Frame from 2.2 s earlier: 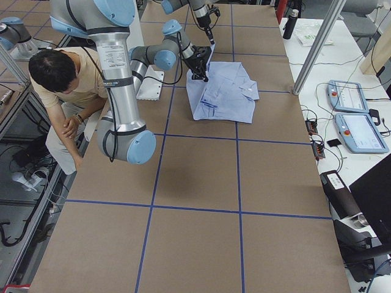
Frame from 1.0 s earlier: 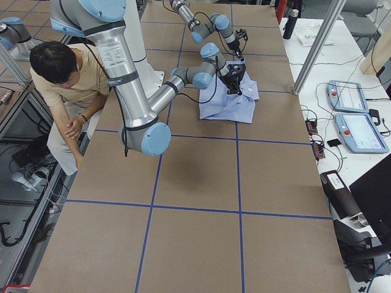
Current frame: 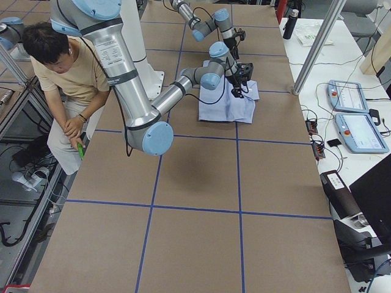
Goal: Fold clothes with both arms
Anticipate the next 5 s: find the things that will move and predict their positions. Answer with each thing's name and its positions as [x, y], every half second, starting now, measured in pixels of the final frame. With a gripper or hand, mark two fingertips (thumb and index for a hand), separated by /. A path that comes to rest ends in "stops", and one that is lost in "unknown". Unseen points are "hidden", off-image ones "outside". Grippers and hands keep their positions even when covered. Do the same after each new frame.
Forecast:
green-handled reacher tool: [82, 160] [81, 158] [82, 157] [83, 156] [84, 155] stops
robot's left gripper: [238, 60]/[236, 66] [232, 68]/[230, 74] [235, 73]/[233, 78] [235, 77]/[235, 77] [243, 78]/[243, 78] [253, 77]/[253, 78] [251, 71]/[250, 76] [233, 52]/[231, 57] [217, 52]/[215, 57] [209, 61]/[208, 65] [209, 62]/[208, 66]

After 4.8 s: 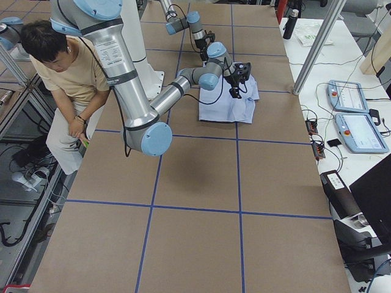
light blue shirt: [227, 92] [227, 92] [227, 91] [227, 91] [235, 82] [242, 80] stops
robot's left gripper: [209, 62]/[208, 66] [209, 63]/[208, 66] [208, 64]/[208, 64] [215, 59]/[215, 59] [245, 53]/[245, 53] [268, 57]/[268, 58] [263, 49]/[262, 54] [253, 42]/[251, 48] [251, 44]/[249, 49] stops
robot's right gripper: [243, 85]/[240, 98] [243, 85]/[240, 98] [243, 85]/[240, 98] [242, 85]/[239, 98] [241, 85]/[238, 98] [240, 84]/[237, 97] [232, 81]/[229, 94] [221, 86]/[215, 97] [217, 93]/[212, 100] [216, 97]/[212, 103] [215, 98]/[213, 102]

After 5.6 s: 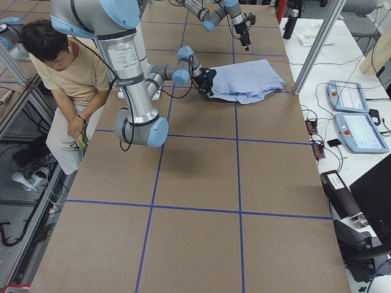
light blue shirt: [244, 81] [238, 84] [232, 86] [233, 86] [233, 86] [233, 86] [233, 86] [233, 86] [232, 86] stops
robot's left gripper: [250, 45]/[248, 51] [249, 46]/[247, 52] [233, 49]/[231, 53] [205, 53]/[206, 54] [193, 62]/[195, 63] [183, 68]/[185, 69] [182, 72]/[184, 73] [183, 73]/[184, 74] [184, 73]/[185, 74] [184, 74]/[185, 74] [184, 67]/[184, 67]
robot's right gripper: [212, 96]/[212, 96] [196, 93]/[196, 93] [194, 92]/[194, 92] [197, 90]/[197, 90] [199, 89]/[199, 89] stops

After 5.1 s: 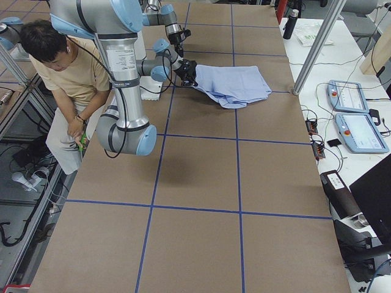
light blue shirt: [230, 85] [218, 85] [212, 85] [217, 84] [221, 84] [224, 84] stops
robot's left gripper: [183, 65]/[183, 65] [177, 44]/[177, 44] [201, 48]/[201, 48] [228, 53]/[228, 53] [239, 63]/[239, 63] [244, 64]/[244, 64] [244, 60]/[245, 63] [238, 42]/[236, 47] [234, 11]/[229, 18] outside outside
robot's right gripper: [197, 86]/[197, 86] [185, 72]/[185, 72] [198, 73]/[198, 73] [219, 77]/[219, 77] [234, 81]/[234, 81] [240, 87]/[240, 88] [242, 83]/[239, 91] [246, 81]/[243, 92] [242, 98]/[244, 111] [226, 147]/[230, 165] [199, 186]/[200, 207]

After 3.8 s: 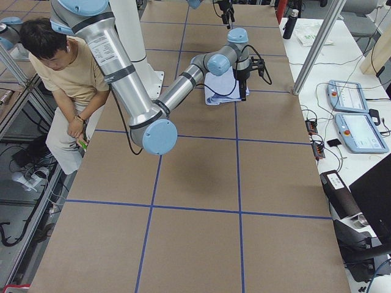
green-handled reacher tool: [84, 154] hidden hidden hidden hidden hidden hidden hidden [63, 155] [64, 156] [72, 152]
hand on the left: [85, 142]/[82, 147] outside outside outside outside outside outside outside [78, 114]/[71, 118] [76, 114]/[70, 119] [71, 109]/[66, 115]
robot's left gripper: [234, 22]/[230, 28] outside/[228, 0] outside outside outside outside outside stops
robot's right gripper: [244, 89]/[244, 102] [237, 126]/[242, 142] [201, 177]/[203, 198] [201, 191]/[201, 212] stops

